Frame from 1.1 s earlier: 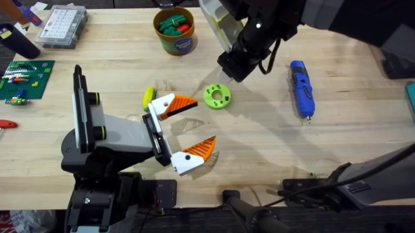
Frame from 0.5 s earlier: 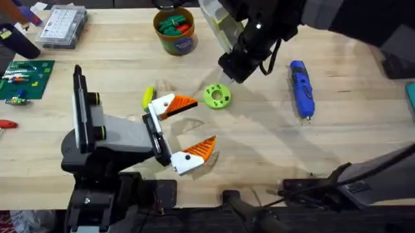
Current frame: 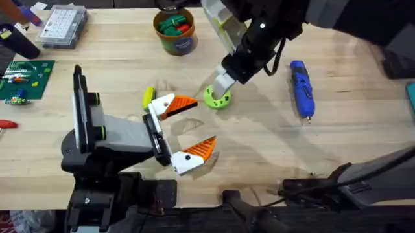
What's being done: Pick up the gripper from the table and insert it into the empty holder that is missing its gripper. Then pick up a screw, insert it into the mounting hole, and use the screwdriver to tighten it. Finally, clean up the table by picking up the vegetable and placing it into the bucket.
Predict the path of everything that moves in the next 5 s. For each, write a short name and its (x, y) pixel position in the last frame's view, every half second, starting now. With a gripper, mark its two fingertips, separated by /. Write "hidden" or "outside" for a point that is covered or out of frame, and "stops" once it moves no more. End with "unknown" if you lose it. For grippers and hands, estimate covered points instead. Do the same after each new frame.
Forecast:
robot's right gripper: (224, 89)/(239, 76) (220, 95)/(243, 76) (217, 103)/(238, 84) (219, 107)/(236, 92) (220, 105)/(232, 96) (222, 103)/(232, 95) (225, 101)/(230, 97) stops

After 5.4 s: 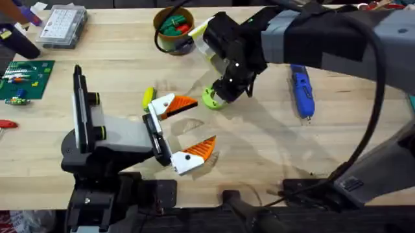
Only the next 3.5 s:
robot's right gripper: (224, 100)/(226, 98) (225, 99)/(225, 99) (225, 99)/(225, 99) (226, 79)/(226, 79) (235, 54)/(235, 54) (213, 53)/(213, 53) (201, 63)/(201, 63) (186, 71)/(186, 71)

